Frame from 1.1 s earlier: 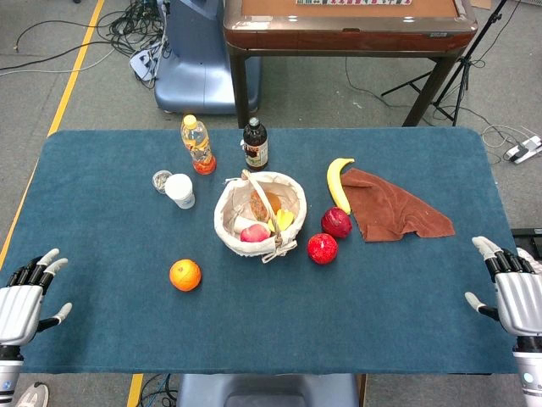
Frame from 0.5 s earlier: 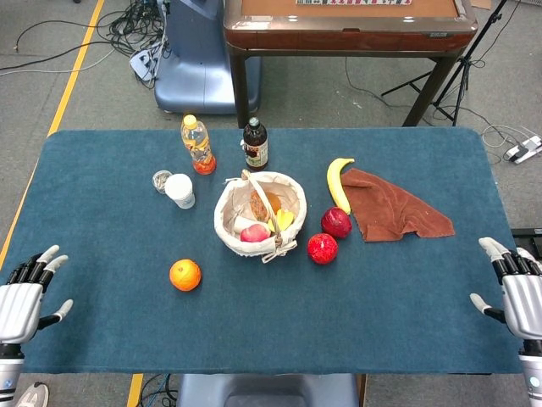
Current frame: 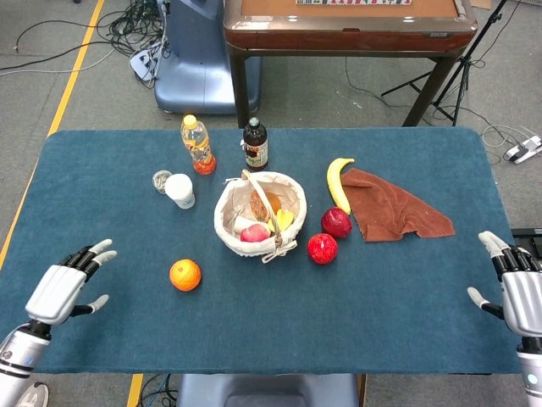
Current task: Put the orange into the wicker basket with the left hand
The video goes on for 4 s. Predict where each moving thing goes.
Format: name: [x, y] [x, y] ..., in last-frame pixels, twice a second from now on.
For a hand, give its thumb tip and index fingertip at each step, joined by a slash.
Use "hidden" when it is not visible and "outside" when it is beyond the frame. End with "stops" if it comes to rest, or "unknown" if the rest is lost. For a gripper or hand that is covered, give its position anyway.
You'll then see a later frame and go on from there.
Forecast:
orange: [185, 275] [185, 275] [185, 275] [186, 267] [189, 242] [206, 221] [227, 216] [243, 208] [246, 203]
left robot hand: [107, 297]/[116, 254] [148, 294]/[169, 255] [170, 291]/[192, 257] [178, 281]/[194, 249] [182, 258]/[194, 223] [201, 239]/[210, 201] [218, 235]/[225, 194] [199, 236]/[204, 183] [172, 238]/[171, 184]

